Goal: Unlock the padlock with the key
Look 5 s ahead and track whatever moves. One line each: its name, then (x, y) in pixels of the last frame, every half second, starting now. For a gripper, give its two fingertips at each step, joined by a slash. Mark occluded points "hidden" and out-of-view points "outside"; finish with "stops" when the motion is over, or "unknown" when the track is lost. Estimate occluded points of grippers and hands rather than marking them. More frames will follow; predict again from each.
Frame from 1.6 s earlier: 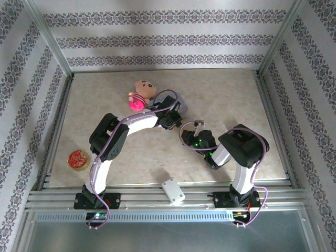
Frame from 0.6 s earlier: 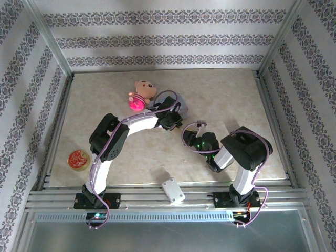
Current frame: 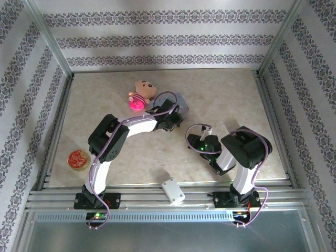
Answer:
small dark padlock: (177, 124) (176, 124) (176, 123) (175, 122) hidden hidden hidden hidden hidden hidden (180, 131)
small metal key: (188, 132) (192, 128) (195, 123) (203, 129) (212, 133) (213, 135) (213, 135) (213, 134) (213, 135) (211, 137) (204, 140)
robot's left gripper: (175, 126)/(180, 122) (171, 127)/(176, 122) (147, 121)/(165, 115) (146, 114)/(165, 111) (166, 118)/(181, 113) (167, 128)/(181, 121) (165, 127)/(178, 121) (164, 127)/(172, 124) (166, 125)/(175, 124) (170, 124)/(175, 123) (175, 130)/(180, 128)
robot's right gripper: (188, 135)/(188, 135) (189, 134)/(189, 134) (196, 125)/(196, 125) (205, 131)/(205, 131) (214, 135)/(214, 135) (215, 137)/(215, 137) (215, 138)/(215, 138) (215, 136)/(215, 136) (215, 135)/(215, 135) (214, 138)/(214, 138) (205, 143)/(205, 143)

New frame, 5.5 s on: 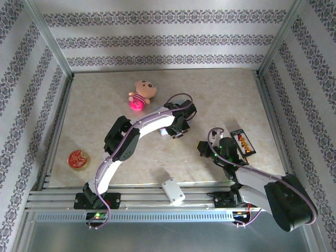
small dark padlock: (178, 134) (176, 133) (174, 133) (173, 133) (173, 133) (173, 133) (173, 133) (173, 132) stops
small metal key: (197, 142) (189, 141) (183, 138) (182, 138) (181, 137) (181, 137) (181, 136) (180, 135) (179, 135) stops
robot's left gripper: (176, 136)/(181, 134) (175, 135)/(179, 132) (173, 135)/(177, 132) (173, 134)/(177, 131) (173, 134)/(177, 130) stops
robot's right gripper: (198, 143)/(198, 143) (191, 142)/(191, 142) (184, 139)/(184, 139) (183, 139)/(183, 139) (183, 137)/(183, 137) (182, 137)/(182, 137) (182, 137)/(182, 137) (181, 136)/(181, 136) (183, 135)/(183, 135) (180, 134)/(180, 134) (179, 135)/(179, 135)

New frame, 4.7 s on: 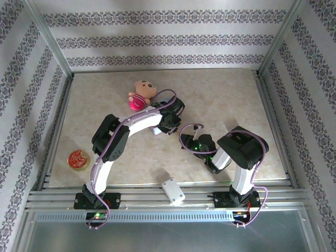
robot's right gripper: (180, 135)/(180, 135) (180, 134)/(180, 134) (180, 133)/(180, 133) (180, 133)/(180, 133) (179, 132)/(179, 132) (177, 130)/(177, 130) (177, 130)/(177, 130) (180, 129)/(180, 129) (180, 129)/(180, 129) (183, 127)/(183, 131) (185, 127)/(185, 131)

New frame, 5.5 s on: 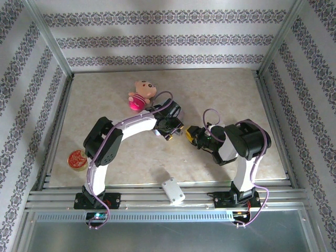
robot's left gripper: (172, 136)/(180, 129) (161, 126)/(176, 115) (143, 113)/(161, 108) (140, 114)/(158, 114) (141, 117)/(159, 117) (141, 118)/(159, 117) stops
robot's right gripper: (186, 129)/(187, 133) (183, 123)/(186, 126) (182, 126)/(188, 125) (181, 130)/(187, 129) (178, 132)/(183, 130) (175, 132)/(181, 130) (174, 132)/(179, 130) (175, 132)/(177, 131) stops

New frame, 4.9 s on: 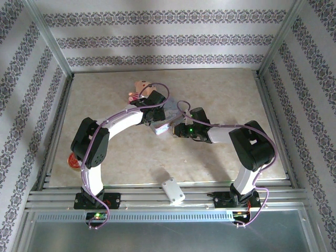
robot's left gripper: (141, 120)/(159, 117) (146, 118)/(156, 116) (146, 118)/(155, 116) (146, 118)/(156, 116) (147, 118)/(156, 116) stops
robot's right gripper: (174, 131)/(175, 131) (174, 130)/(174, 130) (175, 131)/(175, 131) (177, 131)/(177, 131) (178, 130)/(178, 130) (178, 128)/(178, 128) (178, 127)/(178, 127) (178, 124)/(179, 125) (178, 124)/(179, 125) (180, 123)/(181, 124) (180, 127)/(182, 129)

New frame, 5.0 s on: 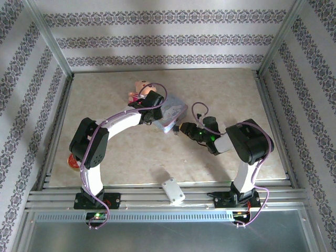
small dark padlock: (176, 129) (176, 128) hidden hidden (178, 121) (178, 120) (178, 119) (178, 118) stops
robot's right gripper: (180, 127)/(182, 129) (175, 128)/(181, 130) (173, 129)/(182, 131) (177, 130)/(180, 130) (179, 129)/(180, 129) (179, 128)/(180, 128) (178, 126)/(179, 127) (177, 126)/(177, 126) (177, 124)/(177, 125) stops

